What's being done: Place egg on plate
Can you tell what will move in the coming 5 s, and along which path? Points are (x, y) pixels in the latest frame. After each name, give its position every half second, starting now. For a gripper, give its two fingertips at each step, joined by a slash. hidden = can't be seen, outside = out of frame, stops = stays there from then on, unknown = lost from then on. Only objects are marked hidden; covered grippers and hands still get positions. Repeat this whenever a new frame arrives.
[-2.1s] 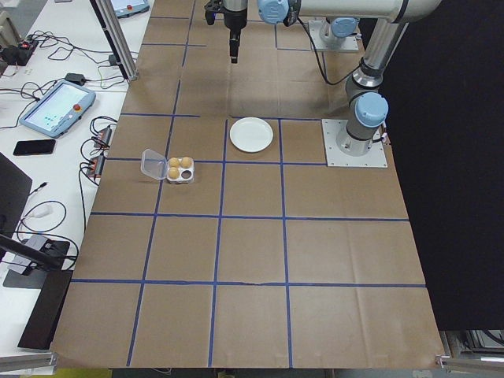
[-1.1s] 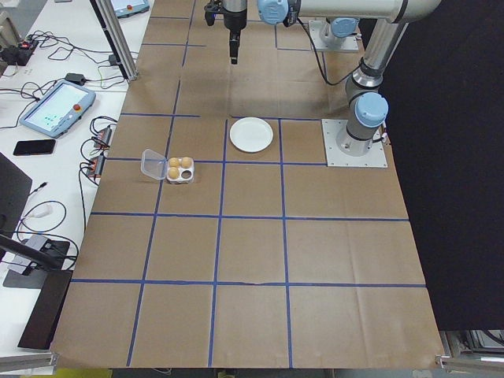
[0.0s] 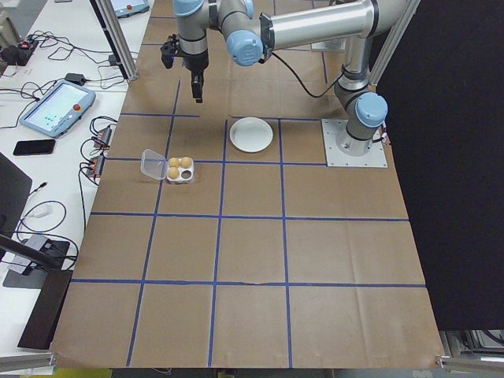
brown egg: (186, 162) (186, 162) (186, 162) (186, 162) (186, 162) (186, 162) (187, 163) (186, 163) (186, 163) (191, 155) (201, 138)
robot's left gripper: (200, 102)/(201, 84) (182, 132)/(188, 112) (177, 152)/(183, 133) (180, 166)/(185, 147) (184, 175)/(188, 157) (186, 175)/(190, 157) (184, 172)/(188, 158) (184, 171)/(187, 160) (185, 166)/(186, 162) (185, 163)/(185, 161) (191, 146)/(191, 144)

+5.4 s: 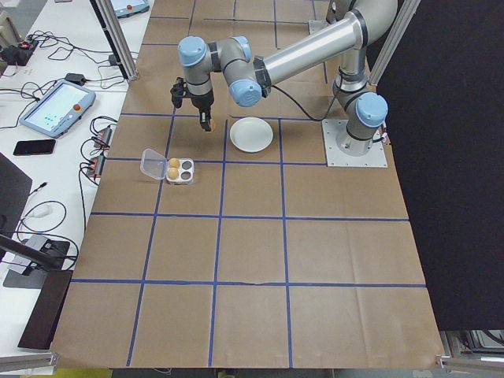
brown egg: (209, 124) (227, 127) (245, 129) (243, 137) (239, 138) (235, 135) stops
robot's left gripper: (208, 128)/(208, 126) (241, 122)/(241, 120) (249, 135)/(249, 125) (248, 138)/(247, 121) (243, 128)/(242, 111) (229, 123)/(229, 106) (204, 131)/(211, 113) (178, 151)/(193, 136) (163, 160)/(184, 149) (164, 171)/(185, 161) (164, 177)/(185, 167)

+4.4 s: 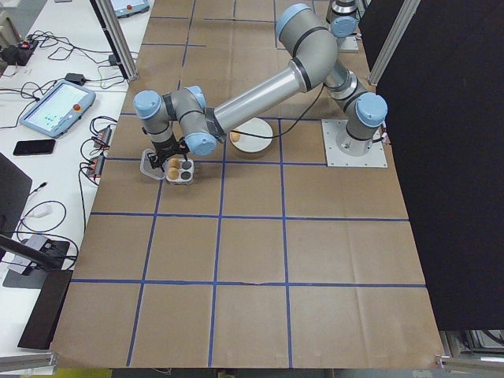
brown egg: (173, 172) (173, 172) (173, 172) (173, 172) (172, 171) (178, 165) (203, 145) (227, 127) (243, 126) (251, 127) (248, 132)
robot's left gripper: (164, 170)/(185, 160) (164, 176)/(185, 167) (165, 178)/(182, 170) (168, 177)/(179, 171) (169, 175)/(176, 172) (167, 169)/(174, 166) (187, 149)/(191, 145) (228, 129)/(230, 125) (251, 125)/(251, 122) (253, 133)/(253, 118) (246, 131)/(247, 115)

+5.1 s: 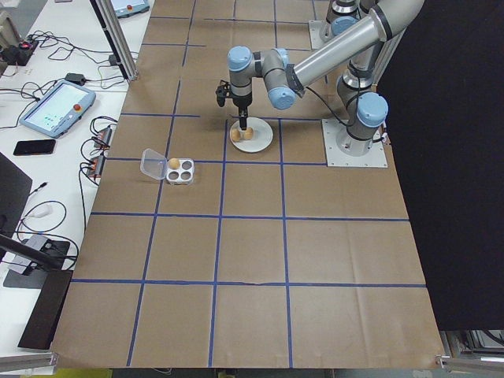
brown egg: (174, 163) (174, 163) (174, 163) (174, 163) (174, 163) (174, 163) (174, 163) (174, 162) (173, 162) (177, 153) (191, 139)
robot's left gripper: (244, 129)/(244, 113) (233, 115)/(232, 98) (210, 122)/(209, 105) (173, 151)/(174, 133) (165, 170)/(167, 152) (169, 172)/(171, 156) (175, 170)/(176, 155) (175, 169)/(176, 159) (174, 166)/(175, 162) (174, 157)/(175, 155) (197, 135)/(197, 133)

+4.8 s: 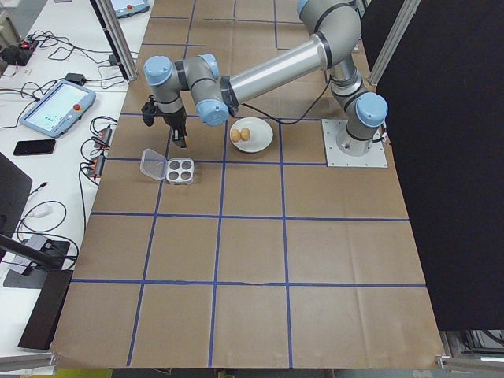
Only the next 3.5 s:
brown egg: (182, 140) (210, 138) (237, 136) (243, 138) stops
robot's left gripper: (185, 143)/(186, 140) (225, 126)/(225, 124) (242, 137)/(241, 132) (243, 143)/(241, 127) (239, 131)/(236, 115) (232, 104)/(229, 88) (237, 74)/(235, 59) (242, 66)/(242, 51)

